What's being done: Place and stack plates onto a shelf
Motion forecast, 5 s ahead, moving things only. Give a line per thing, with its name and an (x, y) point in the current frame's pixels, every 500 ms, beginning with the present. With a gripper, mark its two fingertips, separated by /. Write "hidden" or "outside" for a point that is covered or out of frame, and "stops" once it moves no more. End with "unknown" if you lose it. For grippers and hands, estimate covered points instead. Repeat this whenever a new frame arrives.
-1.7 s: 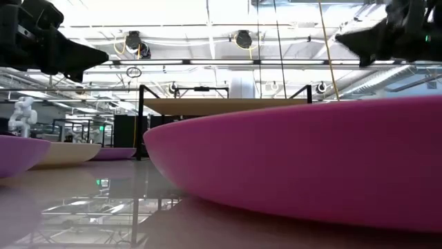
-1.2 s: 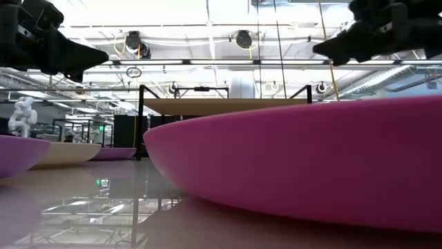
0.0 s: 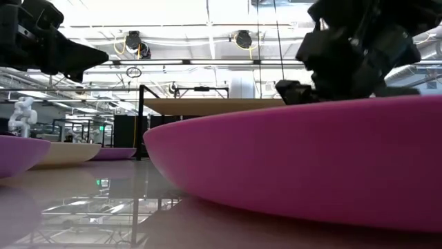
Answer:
dark green plate: hidden hidden hidden (251, 60) (256, 90) (256, 94) stops
robot's left gripper: (108, 58)/(107, 56) (108, 58)/(107, 56) (108, 58)/(106, 56) (108, 58)/(106, 56) (108, 58)/(106, 56) (108, 58)/(107, 56) (108, 58)/(107, 56) (108, 58)/(106, 56) (109, 50)/(107, 48) outside outside
robot's right gripper: (300, 152)/(281, 143) (287, 156)/(284, 155) (256, 40)/(256, 40) (252, 55)/(252, 55) (258, 92)/(258, 91) (260, 92)/(259, 89) (274, 31)/(273, 32) (309, 46)/(305, 50) (311, 36)/(307, 41) (313, 33)/(309, 38) (313, 33)/(309, 38)

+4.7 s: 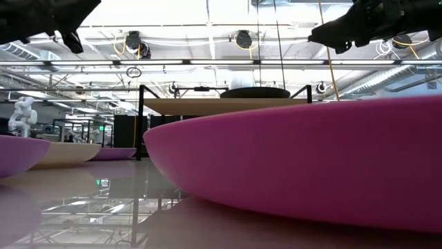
purple plate: (100, 154) (100, 154) (100, 154) (100, 154) (100, 154) (100, 154) (100, 154) (100, 154) (98, 150) (88, 130) (77, 111)
robot's left gripper: outside outside (128, 41)/(128, 41) (106, 82)/(107, 83) (99, 99)/(101, 99) (85, 129)/(86, 129) (90, 134)/(93, 135) (83, 143)/(87, 147) (80, 149)/(85, 156) (85, 153)/(85, 153) (100, 104)/(100, 104)

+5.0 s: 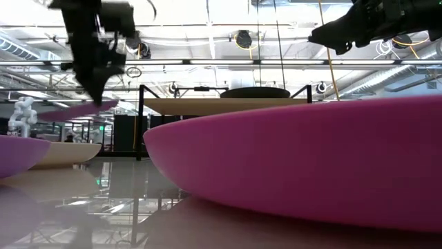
purple plate: (77, 111) (145, 93) (212, 76) (254, 76) (256, 91) stops
robot's left gripper: (100, 104)/(100, 104) (175, 29)/(175, 29) (245, 46)/(245, 46) (248, 62)/(249, 63) (240, 33)/(243, 33) outside outside stops
robot's right gripper: (313, 34)/(309, 39) (320, 15)/(316, 21) (328, 5)/(323, 12) (328, 6)/(323, 13) (328, 13)/(323, 19) (331, 42)/(327, 46) (339, 101)/(338, 101) (338, 131)/(341, 129) (337, 145)/(340, 142) (341, 152)/(341, 151) (326, 102)/(326, 102)

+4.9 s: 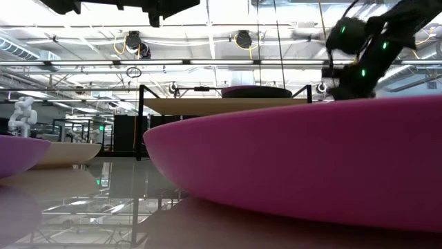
light pink plate: hidden (297, 41) (279, 61) (261, 81) (257, 86) stops
beige plate: (46, 154) (46, 154) (46, 154) (46, 154) (46, 154) (46, 154) (46, 154) (46, 154) (46, 154) (59, 150) (116, 83)
robot's left gripper: outside outside (199, 1)/outside (199, 2)/outside (198, 11)/outside (152, 64)/(156, 57) (89, 104)/(99, 99) (71, 137)/(80, 137) (66, 157)/(73, 161) (70, 154)/(70, 154) (129, 51)/(129, 50)
robot's right gripper: (330, 119)/(331, 119) (295, 31)/(295, 31) (264, 69)/(264, 69) (266, 75)/(266, 74) (286, 16)/(284, 19) (317, 5)/(310, 12) stops

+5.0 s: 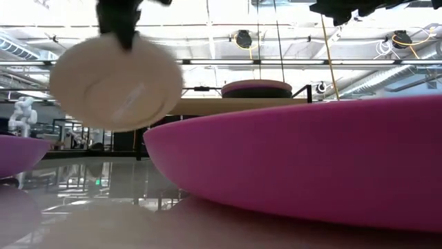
beige plate: (116, 83) (176, 19) (213, 0) (237, 29) (246, 47) (251, 64) (256, 80) stops
robot's left gripper: (129, 51)/(129, 50) outside outside (231, 21)/(231, 21) (245, 70)/(244, 71) (242, 68)/(240, 72) (238, 9)/(240, 9) outside outside outside outside
robot's right gripper: (318, 2)/(311, 9) (318, 2)/(311, 9) outside/(310, 7) outside/(312, 1) outside/(315, 6) outside/(314, 4) (322, 5)/(315, 11) (323, 14)/(316, 20) (320, 17)/(313, 23) (317, 36)/(311, 41) (312, 53)/(307, 56)

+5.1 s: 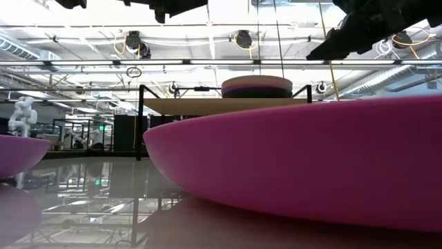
robot's left gripper: outside (208, 0)/outside (208, 0)/outside (208, 3)/outside (208, 3)/outside (208, 4)/outside (208, 4)/outside (208, 5)/outside (208, 5)/outside (208, 2)/outside outside
robot's right gripper: (312, 54)/(307, 58) (315, 51)/(311, 56) (320, 60)/(315, 64) (339, 91)/(332, 94) (369, 126)/(363, 128) (383, 139)/(375, 141) (393, 151)/(385, 152) (396, 152)/(388, 152) (389, 150)/(388, 150) (350, 65)/(350, 66) outside

